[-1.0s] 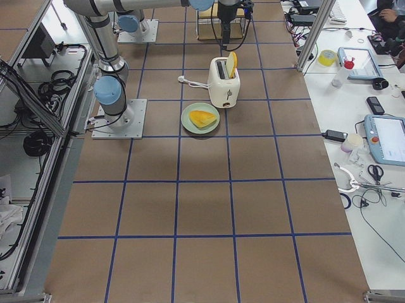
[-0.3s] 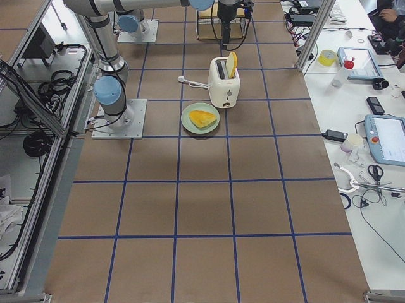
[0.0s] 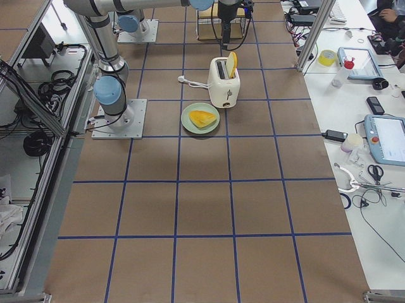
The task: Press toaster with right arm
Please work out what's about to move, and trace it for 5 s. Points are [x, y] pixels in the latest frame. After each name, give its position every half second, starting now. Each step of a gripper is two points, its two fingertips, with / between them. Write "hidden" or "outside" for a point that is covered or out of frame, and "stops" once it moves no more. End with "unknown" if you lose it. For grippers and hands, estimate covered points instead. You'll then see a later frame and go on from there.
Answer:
black robot gripper: [224, 49]/[226, 49] [225, 46]/[227, 46] [227, 48]/[228, 48] [231, 62]/[234, 62] [236, 76]/[239, 76] [236, 89]/[238, 89] [230, 95]/[233, 95] stops

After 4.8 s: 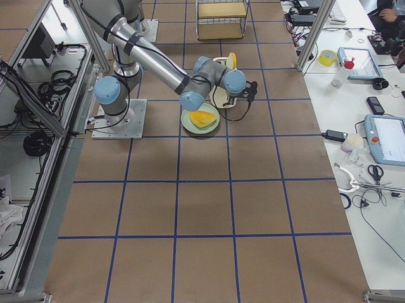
black robot gripper: [228, 95]/[230, 95] [228, 97]/[230, 97] [228, 99]/[230, 99] [228, 100]/[230, 100] [228, 98]/[230, 98] [229, 96]/[231, 96] [233, 86]/[235, 86] [238, 75]/[240, 75] [232, 66]/[235, 66] [227, 57]/[229, 57] [223, 50]/[225, 50]

